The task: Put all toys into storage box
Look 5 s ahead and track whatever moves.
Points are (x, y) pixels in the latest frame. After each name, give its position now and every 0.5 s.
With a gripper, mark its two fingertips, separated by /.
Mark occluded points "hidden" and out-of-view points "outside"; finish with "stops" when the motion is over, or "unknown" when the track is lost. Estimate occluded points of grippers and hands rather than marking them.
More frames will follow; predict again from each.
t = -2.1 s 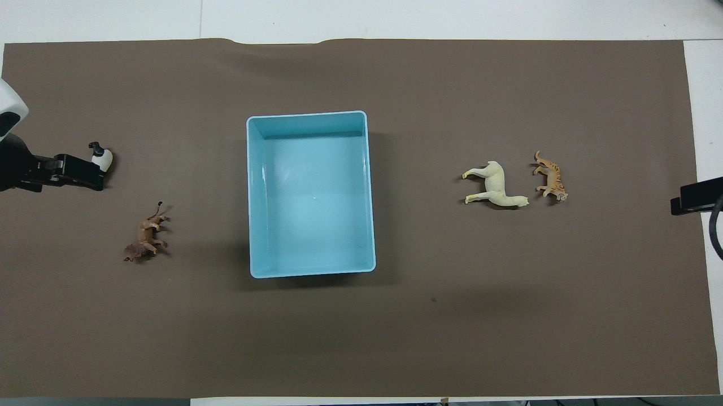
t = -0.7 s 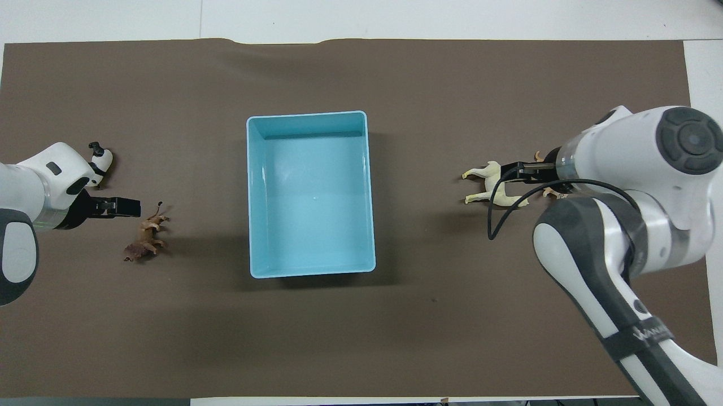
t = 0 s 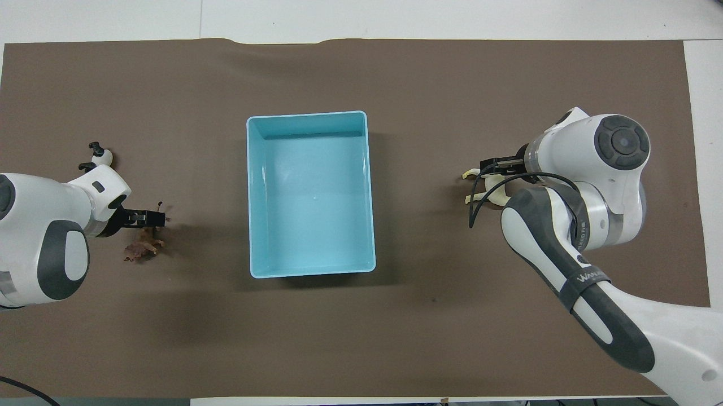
brown toy lion: (147, 236) (147, 236) (144, 233) (144, 213) (256, 209) (297, 218) stops
cream toy llama: (495, 186) (495, 186) (494, 186) (491, 184) (491, 174) (496, 141) (483, 138) hidden hidden (323, 187) (323, 187)
robot's left gripper: (158, 220)/(117, 220) (165, 232)/(125, 231) (158, 232)/(136, 232) (151, 194)/(136, 196) (272, 200)/(258, 206) (292, 202)/(264, 215) (172, 166)/(128, 181) (84, 148)/(37, 151) (97, 163)/(53, 166) (104, 175)/(62, 179) (104, 177)/(76, 179)
robot's right gripper: (526, 168)/(486, 170) (510, 171)/(472, 174) (507, 175)/(469, 179) (501, 181)/(476, 183) (497, 172)/(481, 174) (517, 139)/(498, 140) (433, 151)/(412, 152) (319, 176)/(300, 176) (338, 186)/(302, 185) (451, 116)/(398, 110) (591, 102)/(544, 103)

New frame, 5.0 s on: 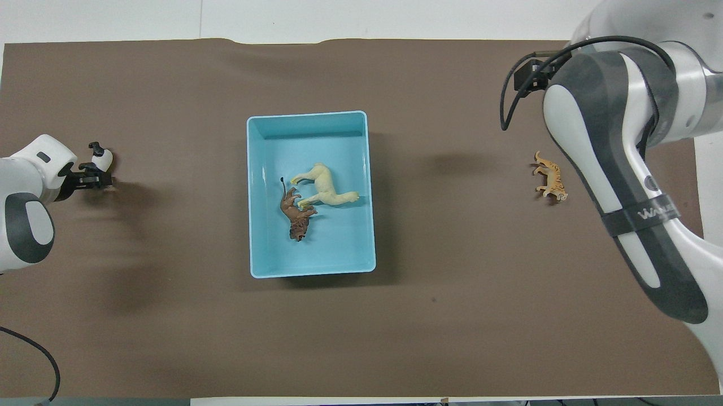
black and white toy panda: (97, 165) (95, 161) (114, 129) (181, 134) hidden (310, 222) (312, 230) hidden hidden hidden (312, 230)
orange toy tiger: (551, 178) (551, 178) (551, 178) (551, 177) (549, 175) (527, 167) (448, 140) hidden hidden (305, 186) (305, 186)
robot's left gripper: (104, 177)/(75, 179) (102, 176)/(86, 177) (123, 147)/(107, 151) (234, 162)/(217, 171) (301, 197)/(282, 207) (242, 165)/(197, 189) (144, 189)/(83, 200) (132, 196)/(71, 202) (132, 198)/(72, 202) (128, 197)/(69, 200) (124, 195)/(64, 199)
robot's right gripper: (591, 99)/(543, 99) (573, 161)/(533, 164) (568, 168)/(528, 172) (564, 168)/(539, 171) (557, 166)/(545, 168) (544, 153)/(530, 155) (405, 143)/(388, 142) (305, 176)/(290, 175) (324, 173)/(296, 171) (391, 133)/(341, 124) (566, 65)/(505, 71)

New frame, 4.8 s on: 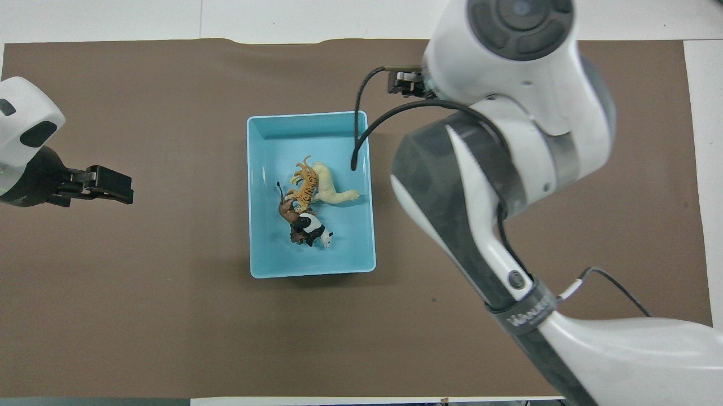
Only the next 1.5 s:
robot's left gripper: (126, 196)/(67, 199) (113, 192)/(53, 197) (112, 182)/(52, 187) (111, 182)/(50, 187)
robot's right gripper: (473, 94)/(416, 89) (661, 68)/(595, 81) outside/(705, 131) outside/(708, 174)

